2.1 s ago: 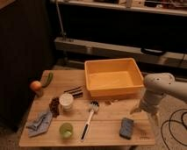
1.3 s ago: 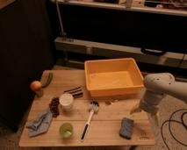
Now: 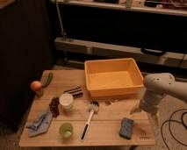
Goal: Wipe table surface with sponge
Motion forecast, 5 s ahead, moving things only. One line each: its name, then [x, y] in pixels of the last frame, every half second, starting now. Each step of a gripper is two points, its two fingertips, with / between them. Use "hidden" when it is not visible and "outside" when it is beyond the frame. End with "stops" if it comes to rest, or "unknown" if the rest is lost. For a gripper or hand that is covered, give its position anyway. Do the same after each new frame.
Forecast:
robot's right gripper: [132, 113]/[155, 122] [132, 113]/[155, 122] [130, 113]/[152, 122] [126, 115]/[148, 122] [121, 116]/[143, 123] [117, 119]/[139, 124] [116, 121]/[138, 126] [118, 122]/[140, 127] [118, 122]/[139, 127] [117, 121]/[138, 126] [117, 121]/[137, 126]

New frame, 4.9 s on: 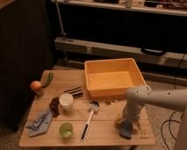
blue-gray sponge: [127, 128] [126, 128] [125, 129] [123, 127] [122, 121] [124, 113] [128, 111] [133, 117] [130, 126] [124, 134] [115, 136]
robot's right gripper: [117, 121]/[137, 126] [120, 124]/[132, 127] [124, 126]/[129, 127] [123, 125]/[128, 126] [122, 119]/[127, 120] [124, 111]/[128, 112] [128, 109]/[132, 110] [134, 114]/[139, 115] [133, 125]/[138, 126] [126, 134]/[131, 134] [114, 132]/[119, 132]

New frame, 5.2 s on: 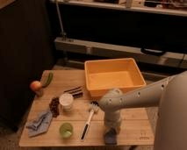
blue-gray sponge: [111, 135] [110, 127] [121, 118] [135, 115] [136, 122] [133, 130] [129, 135] [126, 135] [120, 132] [113, 126] [118, 119]
robot's right gripper: [111, 132]/[115, 131] [108, 123]/[113, 123] [121, 115]/[125, 115] [135, 113]/[140, 113] [140, 117]/[145, 118] [133, 129]/[138, 130] [129, 133]/[134, 133] [129, 133]/[134, 134] [121, 128]/[126, 129] [113, 121]/[118, 121] [115, 115]/[120, 115]

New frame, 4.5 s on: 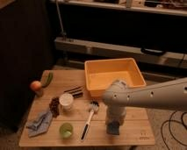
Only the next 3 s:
blue-gray sponge: [113, 126] [118, 119] [123, 112] [128, 114] [132, 122] [131, 130] [126, 134]
robot's right gripper: [113, 121]/[118, 121] [115, 115]/[120, 115] [122, 110]/[127, 110] [129, 111]/[134, 112] [131, 119]/[136, 120] [131, 126]/[136, 127] [128, 130]/[133, 131]

